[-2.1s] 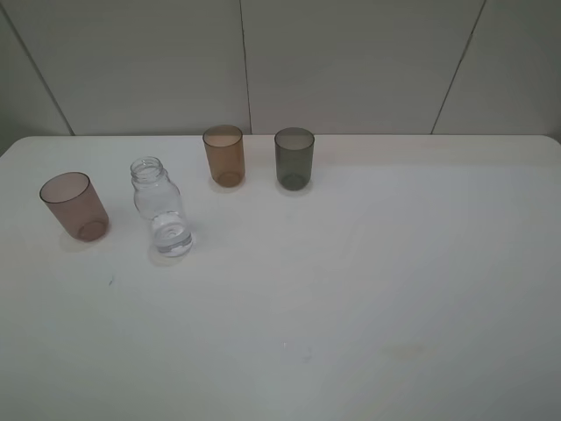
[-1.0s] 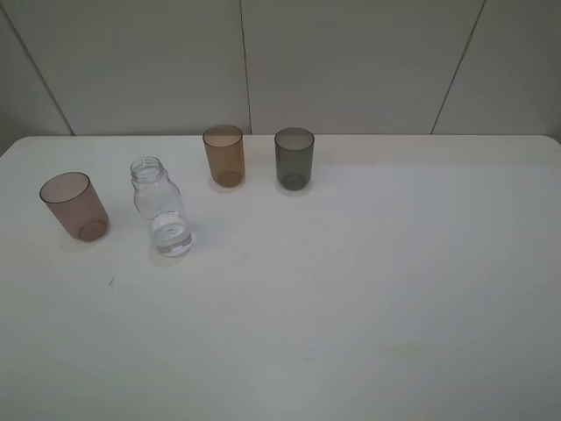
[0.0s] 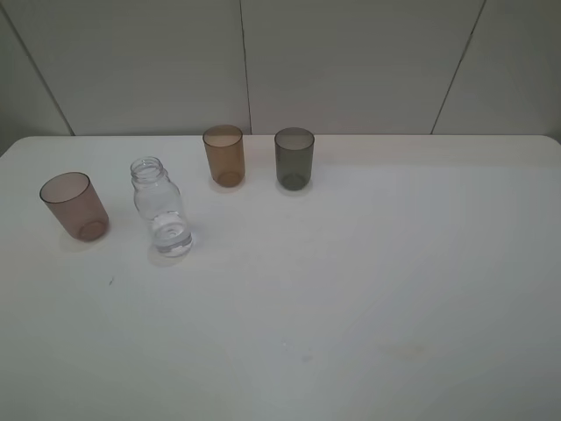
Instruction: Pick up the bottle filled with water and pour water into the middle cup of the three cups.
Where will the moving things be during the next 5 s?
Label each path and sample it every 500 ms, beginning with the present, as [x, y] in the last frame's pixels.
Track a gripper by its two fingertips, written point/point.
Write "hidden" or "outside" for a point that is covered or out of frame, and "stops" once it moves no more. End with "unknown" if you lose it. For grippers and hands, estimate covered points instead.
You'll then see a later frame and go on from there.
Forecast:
black robot gripper: outside [0, 140]/[19, 149] [25, 185]/[85, 202] [53, 197]/[112, 213] [81, 209]/[138, 224] [107, 218]/[163, 232] [126, 214]/[179, 228] [137, 210]/[188, 224] [148, 205]/[192, 212] [151, 200]/[195, 206] [154, 202]/[195, 208]

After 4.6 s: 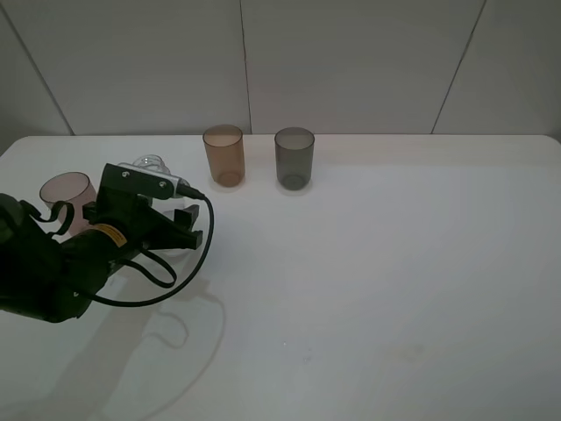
clear plastic bottle: [165, 205] [167, 202] [164, 195] [161, 162] [169, 109] [171, 96] [164, 111] [159, 121] [152, 120] [147, 117] [144, 114]
black robot gripper: [153, 204]/[195, 210] [155, 201]/[195, 208] [152, 196]/[194, 201] [148, 163]/[191, 170] [152, 110]/[195, 119] [155, 90]/[192, 108] [154, 95]/[180, 124] [157, 102]/[172, 136] [154, 101]/[159, 137] [150, 99]/[152, 135] [149, 97]/[148, 133]

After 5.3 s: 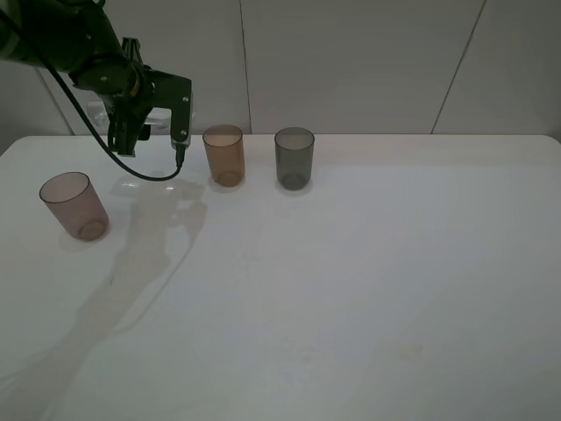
clear plastic bottle: [143, 112] [147, 109] [151, 106] [157, 105] [158, 101] [158, 100] [158, 99] [159, 97] [160, 95] [160, 92] [160, 90]
black robot gripper: [148, 96]/[146, 132] [154, 93]/[151, 129] [159, 90]/[155, 127] [166, 93]/[160, 130] [168, 89]/[159, 126] [169, 89]/[158, 126] [171, 88]/[157, 124] [173, 86]/[157, 122] [174, 84]/[155, 120] [175, 82]/[154, 117] [177, 80]/[153, 114]

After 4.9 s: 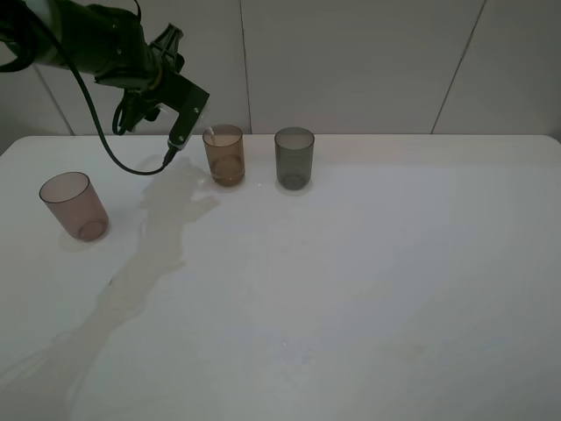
clear plastic bottle: [160, 90] [161, 89] [162, 88] [164, 83] [166, 72] [169, 61] [196, 52] [241, 108] [260, 170] [261, 193] [261, 202]
black robot gripper: [176, 81]/[153, 114] [179, 79]/[154, 112] [182, 78]/[155, 110] [182, 72]/[158, 105] [178, 60]/[164, 95] [174, 48]/[169, 86] [188, 49]/[218, 72] [229, 110]/[273, 126] [248, 172]/[295, 185] [248, 194]/[296, 205] [247, 197]/[296, 209]

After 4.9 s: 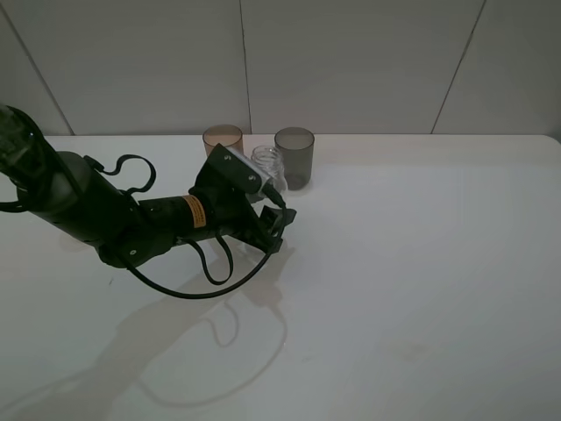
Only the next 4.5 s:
black robot gripper: [248, 202]/[295, 213] [243, 180]/[299, 195] [238, 159]/[303, 177] [235, 146]/[305, 167] outside outside outside outside outside outside

